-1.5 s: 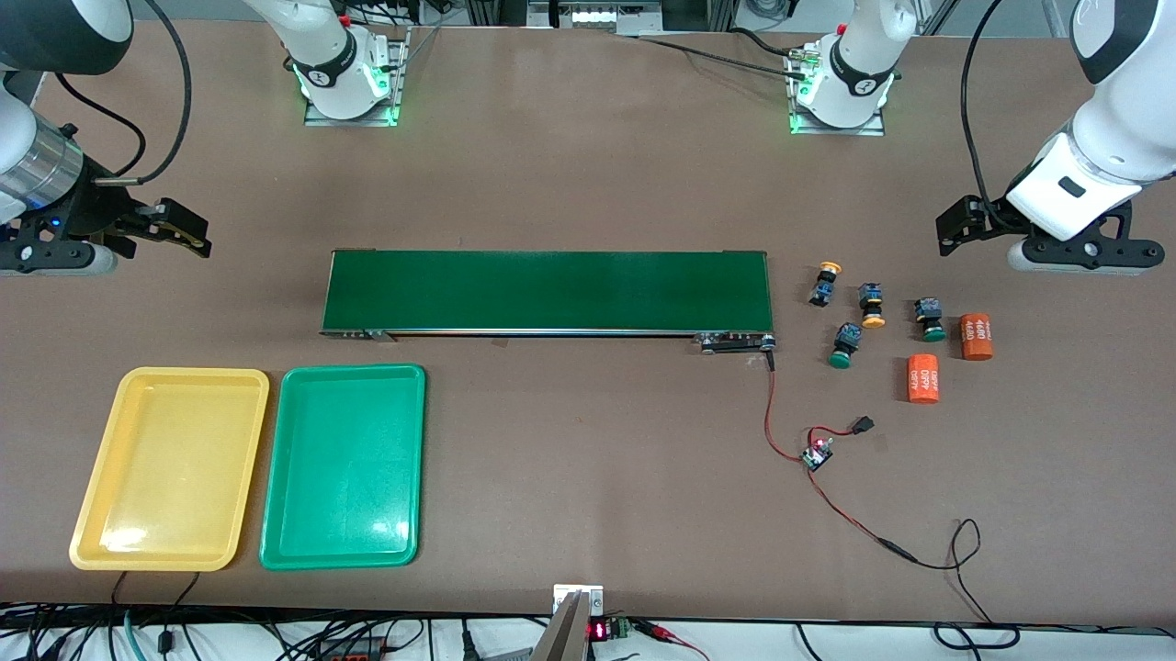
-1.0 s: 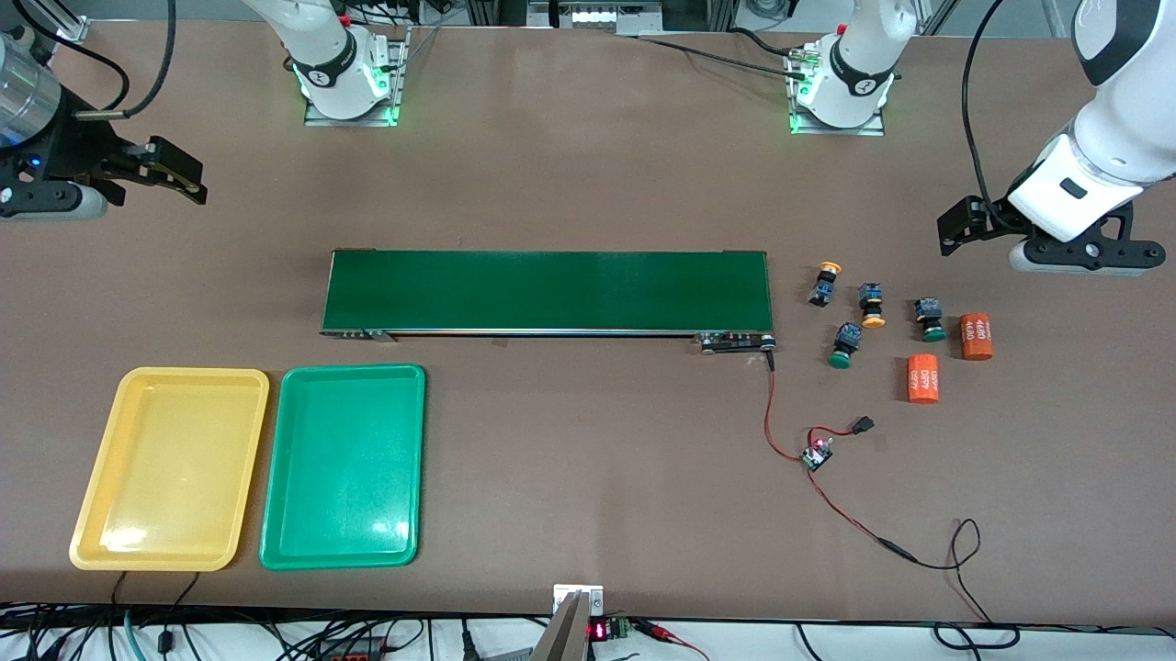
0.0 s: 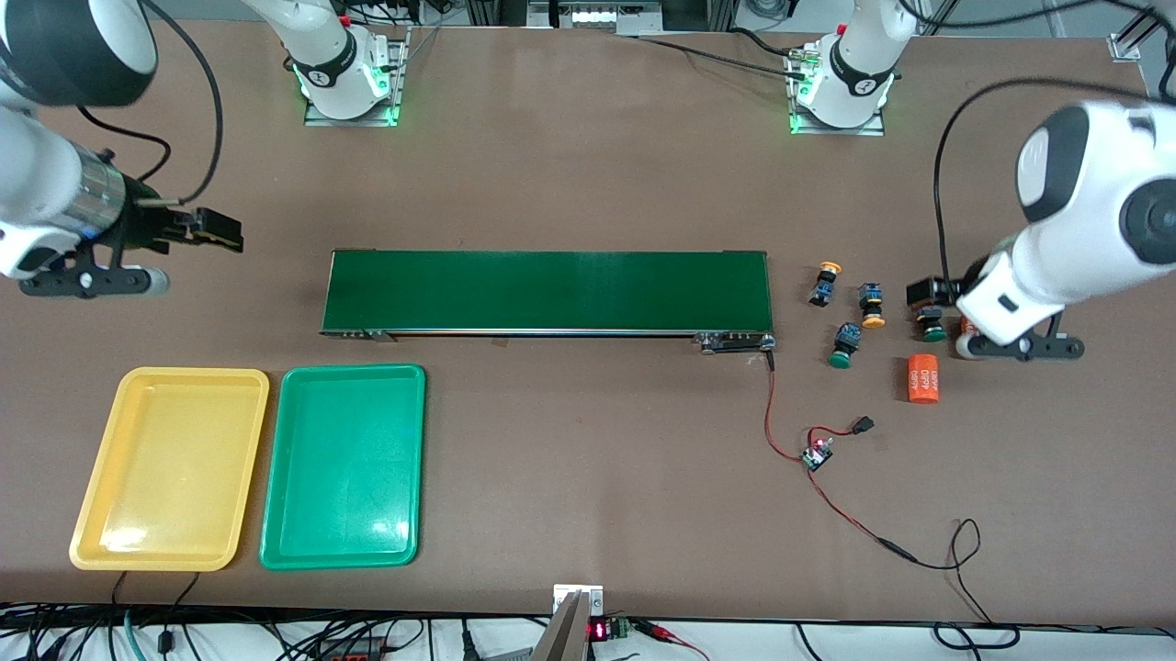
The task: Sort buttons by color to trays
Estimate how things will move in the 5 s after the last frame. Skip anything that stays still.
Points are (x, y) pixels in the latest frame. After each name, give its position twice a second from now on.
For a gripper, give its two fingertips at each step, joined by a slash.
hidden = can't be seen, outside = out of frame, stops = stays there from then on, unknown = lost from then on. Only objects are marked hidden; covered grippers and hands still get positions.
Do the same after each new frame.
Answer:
orange cylinder: (922, 378) (922, 378) (922, 378) (918, 376) (908, 369) hidden (695, 281) (690, 281) (681, 284) (671, 283) (659, 283)
robot's left gripper: (914, 305)/(977, 306) (917, 373)/(973, 380) (894, 378)/(943, 387) (904, 383)/(930, 389) (872, 353)/(898, 366) (754, 300)/(768, 324) (701, 271)/(704, 297) (693, 262)/(694, 298) (749, 259)/(777, 307) (830, 306)/(881, 327) (840, 337)/(887, 356)
robot's right gripper: (169, 247)/(237, 246) (189, 254)/(256, 251) (192, 255)/(259, 252) (196, 256)/(262, 253) (197, 258)/(263, 255) (195, 259)/(260, 256) (192, 259)/(258, 257) (192, 259)/(258, 257) (192, 270)/(258, 268) stops

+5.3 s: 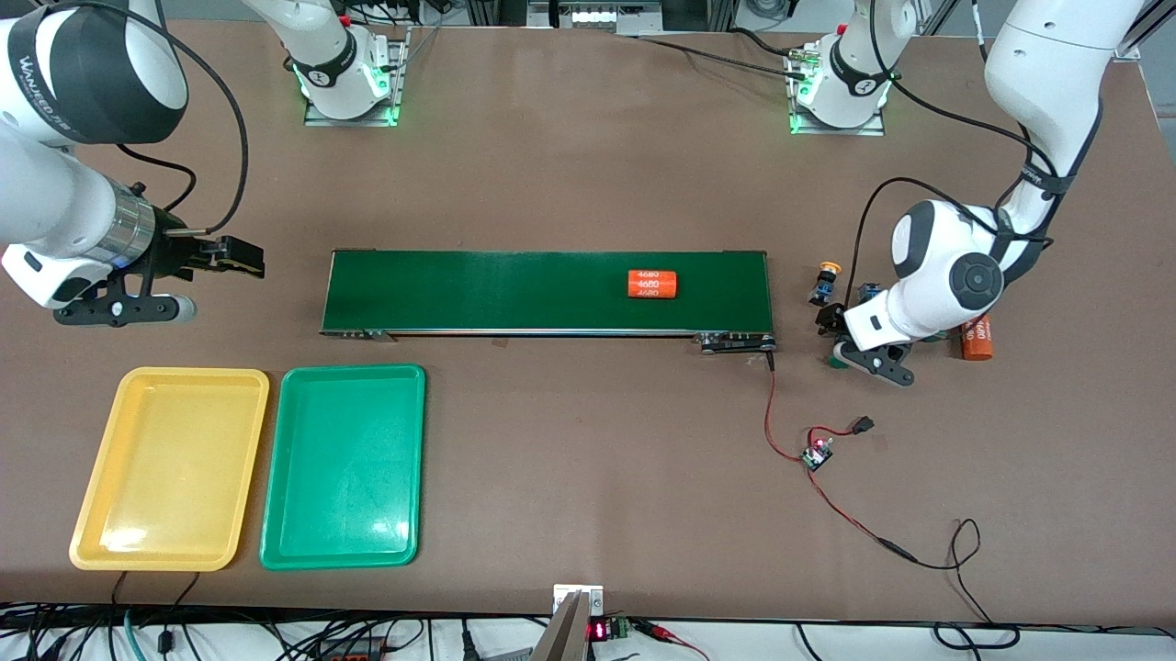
orange cylinder: (652, 283) (640, 283) (629, 283) (618, 283) (606, 283) (595, 283) (584, 283) (573, 283) (563, 283) (551, 283) (540, 283)
green push button: (845, 345) (845, 345) (845, 345) hidden hidden (689, 292) (682, 292) (671, 292) (661, 292) (649, 292) (637, 292)
robot's left gripper: (821, 331)/(864, 351) (829, 331)/(861, 345) (835, 330)/(854, 340) (731, 295)/(752, 302) (691, 281)/(715, 282) (701, 288)/(752, 287) (846, 322)/(898, 319) (907, 317)/(956, 316) (897, 309)/(943, 310) (906, 308)/(927, 309) (914, 297)/(936, 299)

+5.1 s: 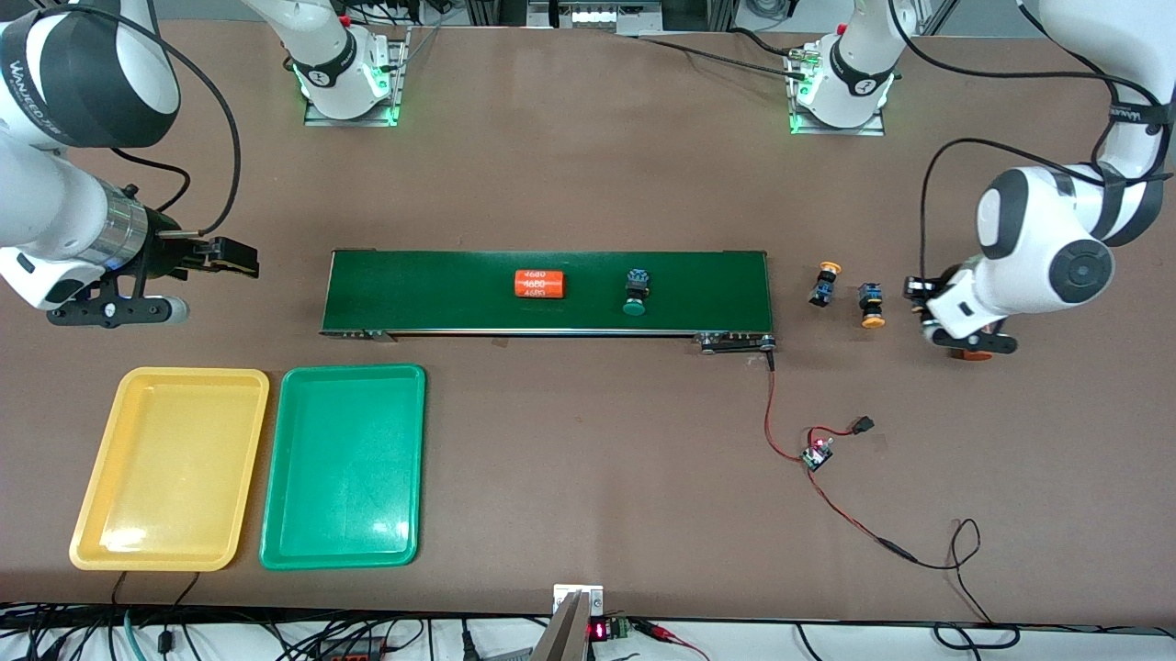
orange cylinder: (538, 283) (529, 283) (519, 283) (508, 283) (498, 283) (487, 283) (477, 283) (467, 283) (457, 283) (446, 283) (436, 283)
green push button: (636, 292) (626, 292) (616, 292) (605, 292) (595, 292) (584, 292) (574, 292) (563, 292) (553, 292) (543, 292) (533, 292)
green push button: (932, 310) hidden hidden hidden (689, 294) (678, 294) (668, 294) (657, 294) (646, 294) (637, 294) (627, 294)
robot's left gripper: (907, 294)/(929, 296) (767, 275)/(788, 280) (696, 275)/(717, 279) (685, 280)/(729, 288) (804, 281)/(855, 277) (932, 306)/(989, 306) (950, 336)/(1002, 343) (953, 337)/(982, 341) (924, 317)/(951, 324) (829, 293)/(849, 310) (752, 284)/(761, 308)
robot's right gripper: (188, 273)/(253, 272) (188, 273)/(253, 272) (188, 273)/(253, 272) (189, 273)/(254, 271) (182, 262)/(247, 259) (182, 246)/(247, 243) (236, 255)/(296, 251) (343, 254)/(402, 254) (453, 249)/(507, 252) (466, 260)/(518, 266) (484, 276)/(534, 283)

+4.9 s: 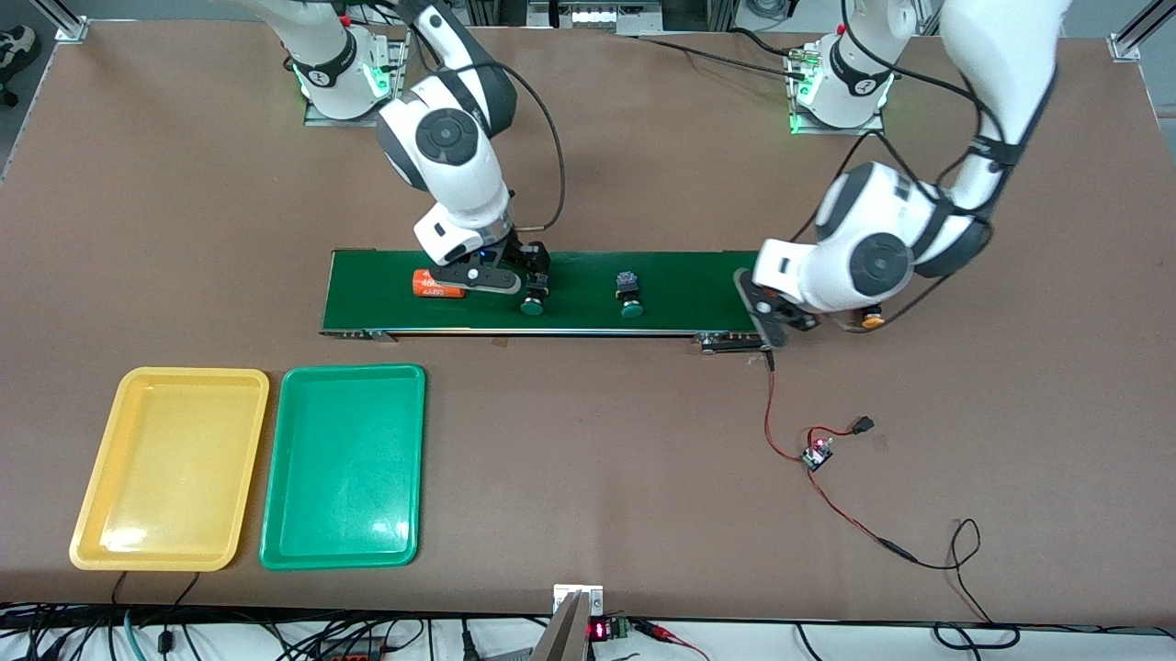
orange cylinder: (437, 283) (428, 283) (421, 283) hidden (399, 283) (388, 283) (379, 283) (370, 283) hidden (346, 281) (334, 282)
orange cylinder: hidden (720, 288) (717, 285) (696, 280) (688, 288) (677, 288) (666, 283) (655, 283) (645, 283) (633, 283) (623, 285)
green push button: (535, 292) (527, 292) (513, 296) (472, 319) hidden hidden hidden (316, 417) stops
green push button: (628, 294) (619, 294) (610, 294) (600, 294) (589, 294) (578, 294) (568, 294) (557, 294) (548, 294) (535, 294) (523, 295)
yellow push button: hidden (825, 283) (825, 283) hidden (825, 283) (825, 283) (821, 283) (829, 279) (756, 274) (720, 281) (707, 294)
robot's left gripper: (765, 283)/(777, 306) (716, 281)/(719, 307) (720, 270)/(725, 318) (779, 262)/(812, 304) (835, 269)/(878, 295) (811, 283)/(853, 303) (799, 285)/(829, 300) (817, 289)/(832, 296) (741, 286)/(757, 289) (710, 297)/(726, 299) (705, 294)/(746, 298)
robot's right gripper: (481, 273)/(531, 279) (493, 285)/(542, 291) (503, 290)/(532, 292) (470, 316)/(493, 316) (318, 365)/(343, 365) (297, 399)/(321, 398) (296, 415)/(323, 414) (287, 410)/(340, 407) (380, 313)/(431, 316) (454, 281)/(505, 280) (492, 274)/(540, 273)

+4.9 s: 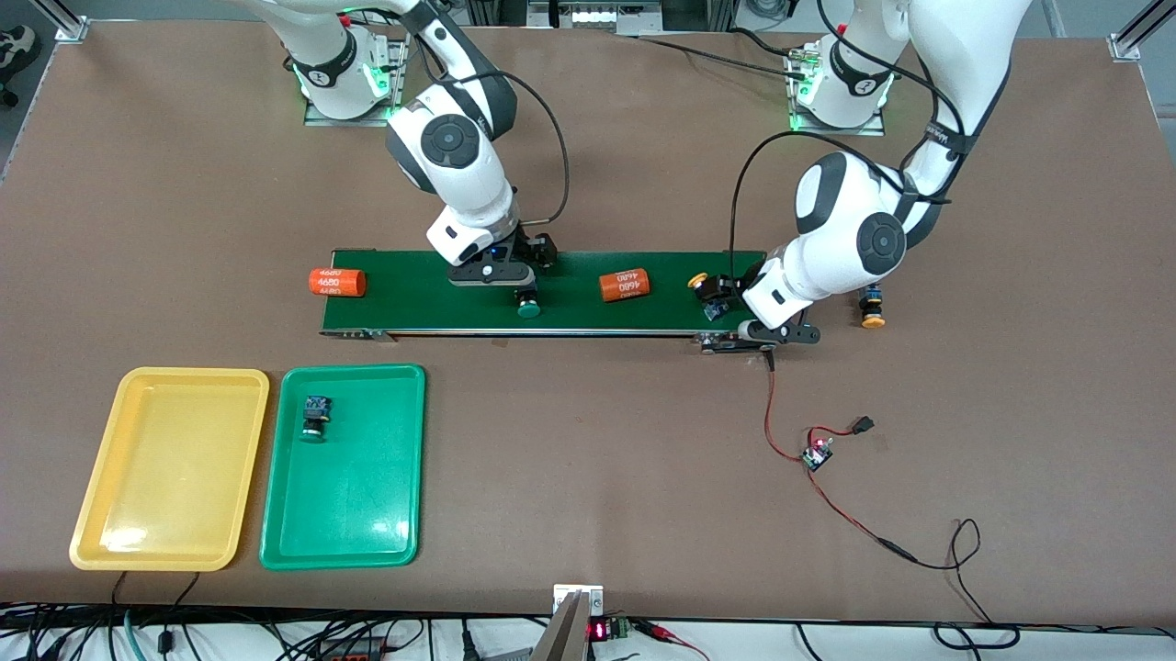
orange cylinder: (336, 281) (321, 288) (312, 292) hidden hidden hidden hidden (270, 275) stops
orange cylinder: (625, 285) (614, 286) (603, 286) (593, 286) (581, 286) (571, 286) (560, 286) (550, 286) (539, 286) (529, 286) (519, 286)
green push button: (526, 294) (510, 301) (462, 333) (380, 391) hidden (367, 426) stops
yellow push button: (709, 294) (697, 295) (686, 296) (676, 296) (664, 296) (654, 296) (644, 296) (633, 296) (622, 296) (612, 296) (601, 296)
yellow push button: (871, 305) (871, 305) (871, 305) hidden hidden hidden hidden hidden (712, 292) (701, 292) (690, 292)
robot's left gripper: (704, 298)/(740, 302) (809, 301)/(859, 304) (850, 290)/(899, 297) (842, 293)/(880, 302) (859, 295)/(875, 298) (827, 288)/(844, 292) (734, 277)/(751, 281) (712, 283)/(745, 288) (761, 272)/(812, 278) (864, 236)/(926, 239) (941, 181)/(1015, 182)
robot's right gripper: (492, 272)/(541, 271) (493, 287)/(528, 286) (473, 317)/(495, 318) (366, 384)/(390, 385) (349, 407)/(371, 409) (342, 410)/(381, 413) (324, 392)/(377, 396) (343, 299)/(399, 298) (359, 284)/(414, 284) (424, 274)/(476, 275) (464, 277)/(516, 280)

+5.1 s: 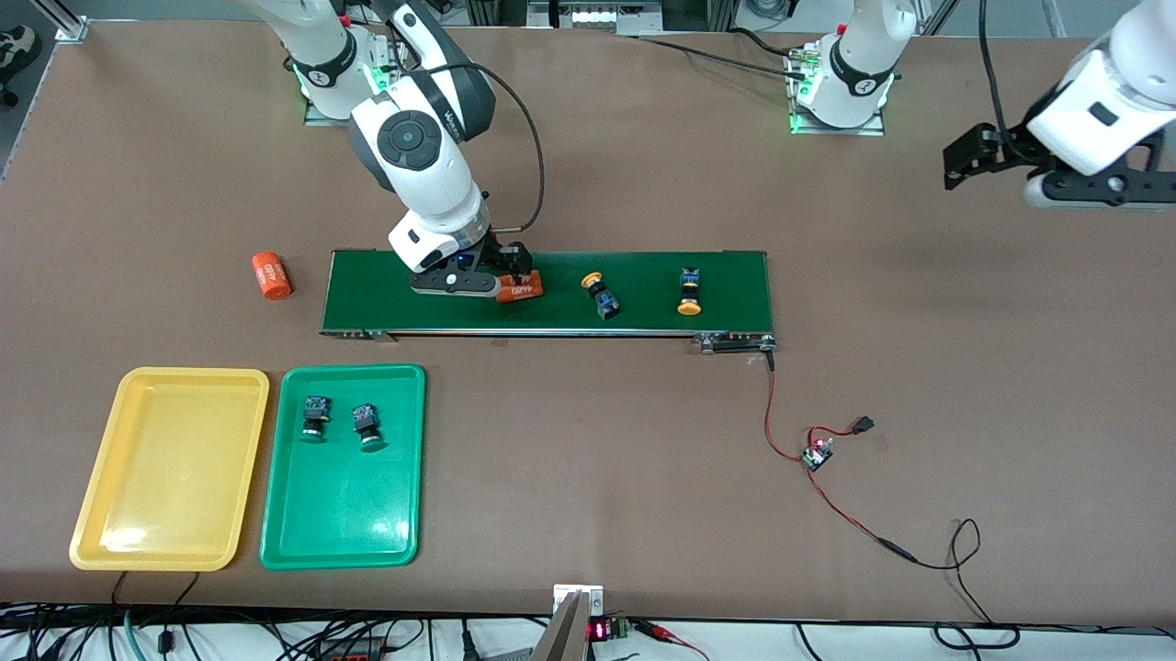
orange cylinder: (518, 286) (507, 286) (496, 286) (485, 286) (475, 286) (465, 287) (454, 287) (443, 288) (432, 288) (422, 287) (411, 286)
yellow push button: (599, 296) (588, 296) (577, 296) (567, 296) (558, 296) hidden hidden hidden hidden hidden hidden
yellow push button: (689, 292) (678, 292) (667, 292) (656, 292) (646, 292) (636, 292) (626, 292) (615, 292) (604, 292) (593, 292) (582, 290)
robot's left gripper: (947, 184)/(1023, 185) (976, 233)/(1052, 233) (975, 257)/(1050, 256) (966, 265)/(1040, 264) (963, 268)/(1037, 268) stops
robot's right gripper: (465, 278)/(516, 281) (466, 278)/(518, 280) (468, 276)/(519, 278) (499, 262)/(550, 262) (512, 285)/(562, 283) (513, 310)/(563, 308) (515, 302)/(563, 301) (523, 304)/(551, 303) (515, 309)/(537, 309) (377, 343)/(403, 342) (186, 382)/(212, 377)

